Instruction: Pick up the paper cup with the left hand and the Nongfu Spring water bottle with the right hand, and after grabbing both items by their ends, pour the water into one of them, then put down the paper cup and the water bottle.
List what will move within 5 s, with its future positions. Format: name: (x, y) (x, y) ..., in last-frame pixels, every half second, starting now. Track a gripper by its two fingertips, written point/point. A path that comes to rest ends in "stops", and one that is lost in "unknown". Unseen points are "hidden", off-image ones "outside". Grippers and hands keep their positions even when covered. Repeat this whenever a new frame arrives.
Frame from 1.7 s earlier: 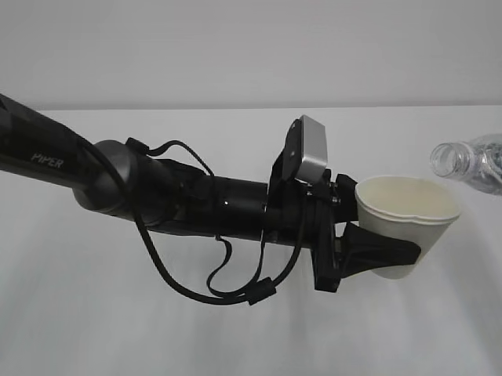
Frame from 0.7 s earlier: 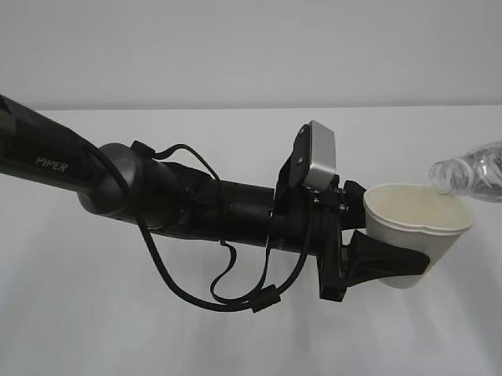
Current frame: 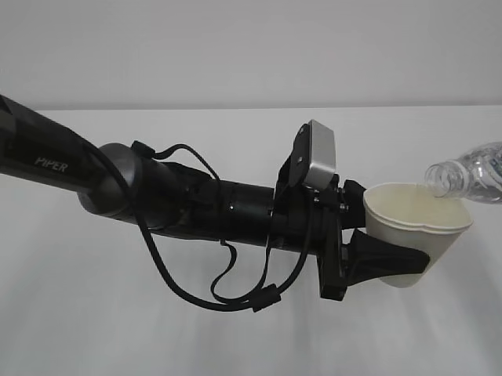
clear water bottle with green label: (485, 174) (486, 169) (486, 164) stops

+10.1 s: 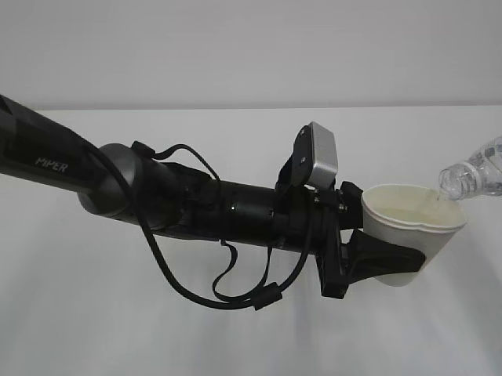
white paper cup: (412, 233) (412, 234) (412, 235) (412, 235) (412, 236) (411, 235) (410, 232) (409, 226) (406, 218) (398, 206) (386, 198)
clear water bottle with green label: (489, 169) (489, 170) (489, 170) (489, 171) (489, 168) (488, 164) (487, 160) (491, 144) (494, 134) stops
robot's left gripper: (412, 227)/(424, 259) (412, 227)/(424, 259) (412, 227)/(424, 259) (412, 229)/(424, 261) (412, 229)/(423, 262) (412, 228)/(423, 260) (411, 228)/(423, 260) (410, 221)/(423, 251) (408, 210)/(423, 238) (404, 203)/(419, 231) (382, 189)/(397, 215)
robot's right gripper: outside outside outside outside outside outside outside outside (494, 179)/outside (484, 179)/outside (478, 175)/outside

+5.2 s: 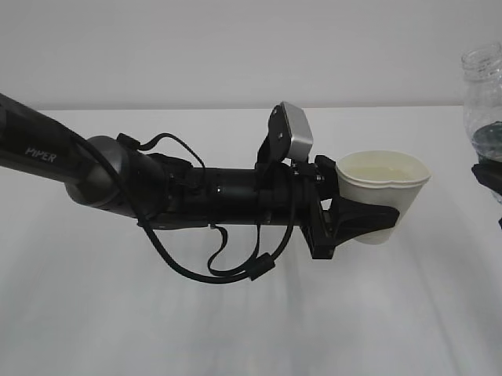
white paper cup: (381, 195) (381, 196) (369, 189) (324, 164) (276, 142) (246, 139) (217, 140) (181, 143) (154, 154) (139, 160) (134, 159)
clear water bottle with green label: (490, 131) (493, 128) (493, 128) (493, 126) (493, 122) (495, 111) (489, 112) (483, 116) stops
robot's left gripper: (383, 190)/(397, 215) (383, 190)/(397, 216) (377, 187)/(391, 212) (321, 156)/(335, 175) (278, 137)/(291, 152) (249, 137)/(262, 150) (226, 139)/(239, 151) (191, 135)/(205, 144) (148, 154)/(164, 161) (139, 156)/(157, 165) (130, 149)/(150, 159)
robot's right gripper: (478, 174)/outside (482, 171)/outside (482, 170)/outside (483, 169)/outside (479, 159)/outside (478, 152)/outside (464, 149)/(493, 132) (454, 155)/(482, 139) stops

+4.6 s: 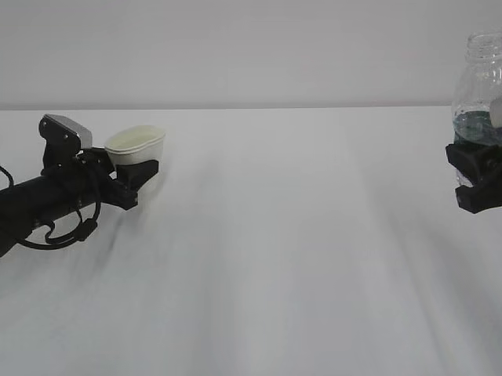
white paper cup: (137, 159) (133, 159) (129, 157) (128, 148) (129, 149) (130, 150) (130, 152) (129, 155) (127, 160) (129, 161) (132, 162)
robot's left gripper: (138, 154)/(156, 164) (129, 149)/(149, 158) (127, 152)/(147, 161) (127, 147)/(147, 155) (128, 146)/(148, 154) (129, 149)/(149, 157) (129, 150)/(149, 157) (127, 151)/(149, 159) (124, 156)/(151, 166) (128, 158)/(159, 171) (118, 168)/(150, 180)

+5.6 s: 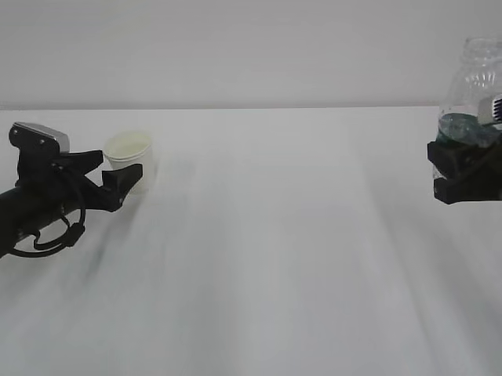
clear water bottle with green label: (469, 121) (453, 140) (438, 160) (429, 164) (423, 163) (417, 163) (413, 172) stops
robot's left gripper: (106, 158)/(139, 169) (94, 146)/(127, 157) (84, 154)/(118, 163) (88, 148)/(121, 159) (91, 149)/(123, 161) (92, 149)/(124, 162) (93, 150)/(125, 162) (94, 150)/(125, 163) (93, 139)/(123, 148) (38, 73)/(76, 81) outside
robot's right gripper: (433, 150)/(461, 140) (415, 154)/(441, 148) (397, 180)/(421, 176) (398, 189)/(421, 187) (391, 180)/(414, 178) (388, 185)/(409, 183) (378, 186)/(412, 182) (384, 188)/(421, 182) (412, 203)/(454, 197) (474, 196)/outside (498, 180)/outside

